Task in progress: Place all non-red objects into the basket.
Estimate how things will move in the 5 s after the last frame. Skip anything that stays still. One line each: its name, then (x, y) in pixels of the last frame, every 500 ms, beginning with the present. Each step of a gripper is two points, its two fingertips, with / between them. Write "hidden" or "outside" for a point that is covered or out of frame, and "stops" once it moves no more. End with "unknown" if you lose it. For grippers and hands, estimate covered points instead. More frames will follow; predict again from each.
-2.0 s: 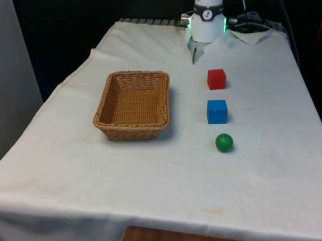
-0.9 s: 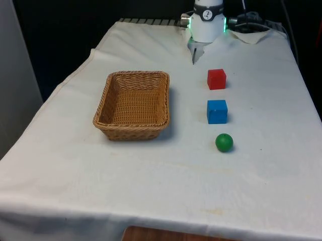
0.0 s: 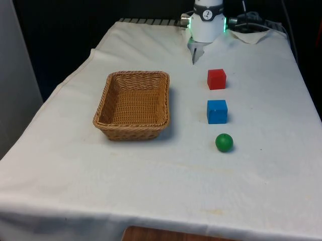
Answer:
black two-finger gripper: outside (232, 19)/(272, 20) (227, 39)/(266, 38) (221, 57)/(259, 56) (211, 72)/(248, 71) (211, 87)/(247, 86) (210, 97)/(245, 96) (207, 106)/(241, 105) (203, 114)/(237, 114) stops

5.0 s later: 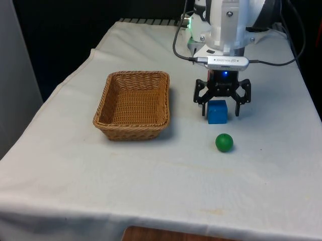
blue cube: (217, 112) (217, 112) (219, 112) (219, 111) (217, 108) (215, 104) (214, 99) (213, 90) (199, 85) (183, 83) (166, 84)
black two-finger gripper: (203, 116)/(237, 116) (203, 116)/(237, 116) (208, 119)/(232, 119) (208, 118)/(230, 118) (206, 115)/(227, 116) (204, 111)/(226, 112) (202, 106)/(224, 107) (201, 98)/(224, 98) (187, 93)/(210, 94) (171, 91)/(194, 92) (154, 91)/(176, 93)

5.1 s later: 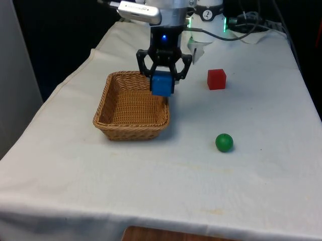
blue cube: (162, 84) (156, 90) (150, 96) (143, 102) stops
black two-finger gripper: (151, 91)/(173, 93) (145, 96)/(166, 98) (139, 101)/(160, 104) (133, 106)/(153, 109) (129, 104)/(157, 109) (126, 102)/(159, 108) (126, 94)/(159, 100) (130, 85)/(164, 90) (143, 84)/(178, 88) (157, 83)/(194, 86) (173, 86)/(210, 89)

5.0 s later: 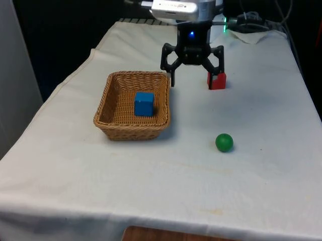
green ball: (224, 143) (224, 143) (224, 143) (224, 143) (224, 143) (224, 143) (224, 143) (223, 143) (222, 143) (223, 136) (219, 124)
black two-finger gripper: (173, 86)/(210, 89) (189, 94)/(229, 96) (206, 103)/(248, 105) (209, 116)/(249, 118) (211, 127)/(251, 129) (210, 135)/(250, 138) (204, 138)/(242, 141) (206, 143)/(237, 145) (210, 148)/(233, 149) (212, 143)/(233, 145) (208, 131)/(229, 132)

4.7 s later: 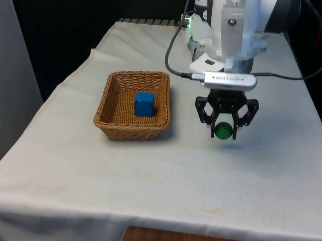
green ball: (223, 131) (215, 118) (205, 107) (193, 102) (181, 99) (168, 98) (154, 101) (144, 106) (140, 108) (148, 117) (152, 121)
black two-finger gripper: (212, 137)/(234, 139) (204, 125)/(226, 126) (194, 115)/(217, 116) (183, 110)/(204, 110) (171, 107)/(192, 106) (158, 106)/(179, 104) (145, 109)/(165, 107) (135, 113)/(155, 111) (130, 116)/(150, 114) (124, 114)/(155, 112) (121, 107)/(158, 104)

